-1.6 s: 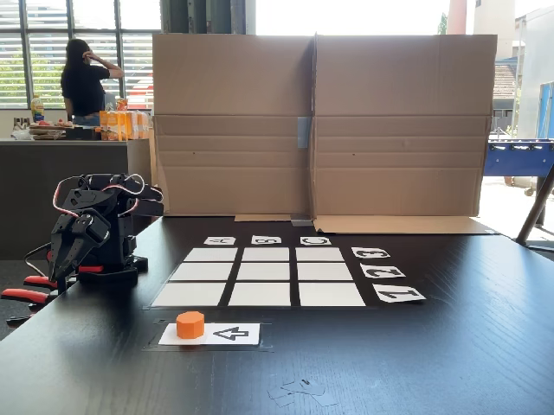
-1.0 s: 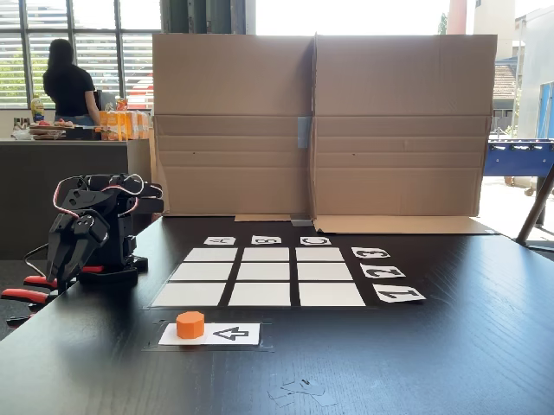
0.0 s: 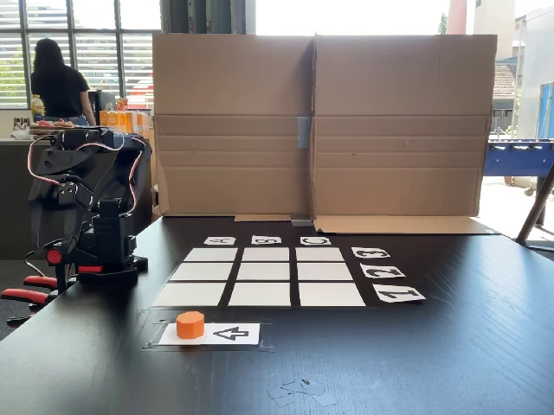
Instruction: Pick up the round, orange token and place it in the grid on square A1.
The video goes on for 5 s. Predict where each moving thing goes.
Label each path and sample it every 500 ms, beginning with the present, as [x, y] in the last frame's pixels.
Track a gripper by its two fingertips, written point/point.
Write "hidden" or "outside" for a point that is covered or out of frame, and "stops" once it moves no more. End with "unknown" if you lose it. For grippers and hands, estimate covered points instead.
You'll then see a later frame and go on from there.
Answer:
black robot gripper: [38, 247]/[68, 247] [76, 261]/[115, 256] [114, 274]/[163, 265] [136, 292]/[188, 281] [153, 312]/[207, 298] [163, 325]/[217, 308] [166, 332]/[220, 315] [167, 335]/[220, 319] [168, 335]/[220, 320] [168, 337]/[217, 324] [169, 337]/[214, 327]

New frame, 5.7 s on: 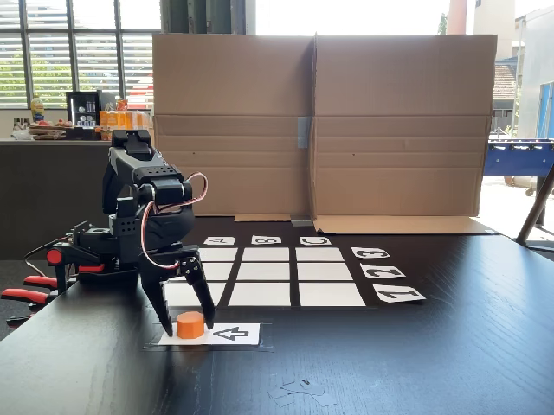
round orange token: [190, 325] [187, 317] [176, 275] [157, 218] [159, 215] [164, 247] [171, 269] [177, 277] [182, 282] stops
black robot gripper: [171, 336]/[210, 329] [172, 328]/[205, 321] [162, 286]/[194, 281] [143, 228]/[176, 222] [146, 226]/[176, 220] [153, 257]/[180, 250] [159, 278]/[185, 273] [165, 287]/[190, 282] [171, 292]/[195, 287] [173, 294]/[199, 287] [174, 294]/[210, 283]

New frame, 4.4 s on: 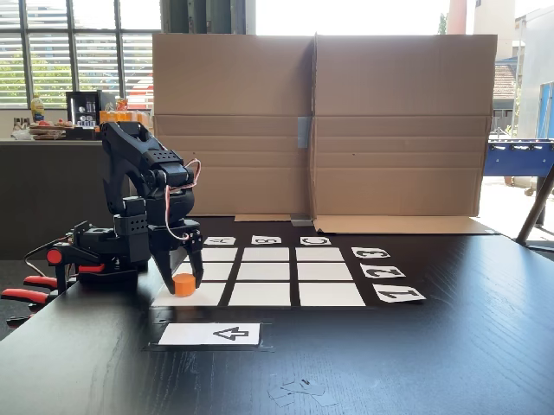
black robot gripper: [172, 294]/[197, 288] [174, 294]/[208, 284] [172, 286]/[215, 272] [134, 246]/[187, 230] [67, 208]/[116, 195] [33, 220]/[63, 218] [39, 245]/[60, 244] [45, 270]/[56, 270] [49, 290]/[54, 290] stops

